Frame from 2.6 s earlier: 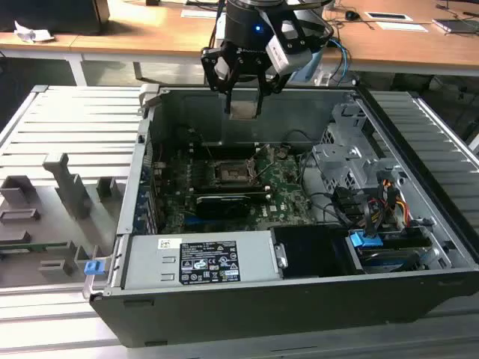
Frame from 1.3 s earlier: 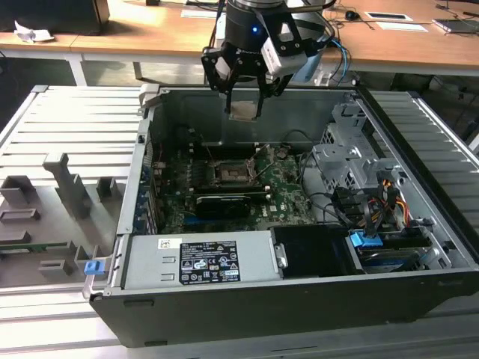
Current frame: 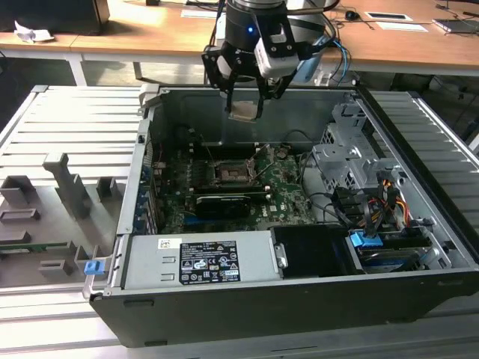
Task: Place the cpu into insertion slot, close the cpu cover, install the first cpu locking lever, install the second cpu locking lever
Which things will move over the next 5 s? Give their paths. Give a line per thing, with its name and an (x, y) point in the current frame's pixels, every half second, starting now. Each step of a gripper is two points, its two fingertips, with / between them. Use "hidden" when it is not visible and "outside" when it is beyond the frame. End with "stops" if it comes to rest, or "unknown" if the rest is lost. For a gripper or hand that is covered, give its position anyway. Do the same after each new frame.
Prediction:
silver square CPU: (244, 111) (244, 113) (245, 116) (245, 121) (246, 125) (246, 128) (247, 129) (247, 130) (247, 132) (247, 134) (247, 136)
gripper: (257, 116)/(231, 112) (257, 118)/(233, 112) (257, 122)/(233, 116) (257, 128)/(234, 120) (257, 133)/(237, 123) (257, 136)/(238, 125) (257, 137)/(239, 125) (257, 139)/(241, 127) (256, 142)/(242, 128) (255, 145)/(244, 131) (254, 148)/(246, 133)

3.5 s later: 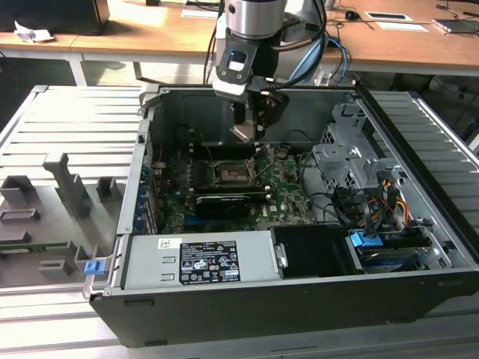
silver square CPU: (247, 130) (247, 132) (247, 134) (247, 136) (247, 138) (246, 140) stops
gripper: (257, 139)/(241, 127) (256, 142)/(242, 128) (255, 145)/(244, 131) (254, 148)/(246, 133) (254, 150)/(247, 134) (253, 152)/(248, 136) stops

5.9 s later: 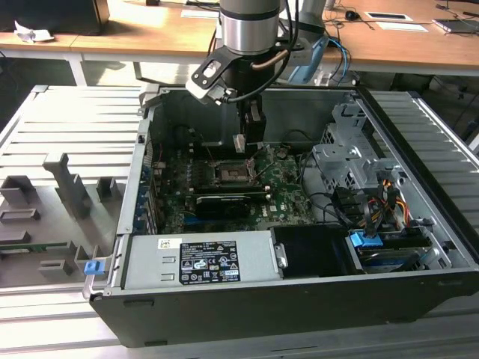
silver square CPU: (245, 143) (245, 143) (245, 143) (245, 144) (244, 144) (243, 145) (242, 146) (241, 148) (240, 153) (239, 157) (239, 158)
gripper: (250, 153)/(246, 137) (250, 153)/(246, 137) (250, 154)/(246, 138) (250, 154)/(246, 138) (250, 154)/(246, 138) (250, 154)/(246, 139) (248, 156)/(244, 140) (246, 159)/(243, 143) (243, 165)/(240, 149) (242, 168)/(240, 152) (242, 170)/(240, 154)

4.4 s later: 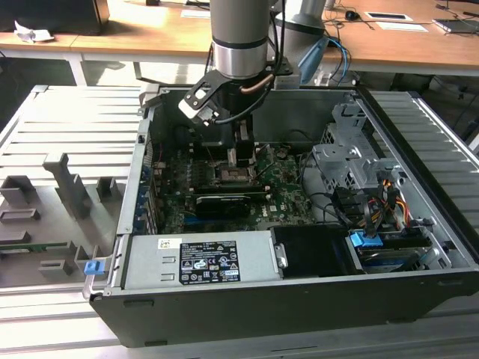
silver square CPU: (239, 157) (239, 158) (239, 159) (239, 160) (239, 161) (238, 163) (237, 164) (236, 166) (235, 168) stops
gripper: (242, 168)/(240, 152) (242, 170)/(240, 154) (242, 171)/(240, 155) (242, 172)/(240, 156) (242, 172)/(240, 156) (242, 172)/(240, 156) (242, 173)/(240, 157) (239, 176)/(237, 161) (236, 177)/(234, 161) stops

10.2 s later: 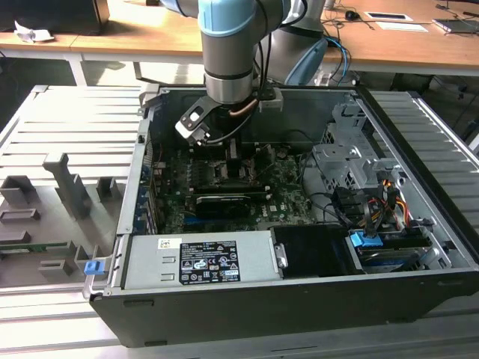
gripper: (233, 177)/(232, 167) (233, 172)/(233, 172) (233, 172)/(233, 172) (233, 171)/(233, 171) (235, 171)/(235, 171) (236, 170)/(236, 169) (236, 165)/(236, 164) (238, 164)/(238, 164) stops

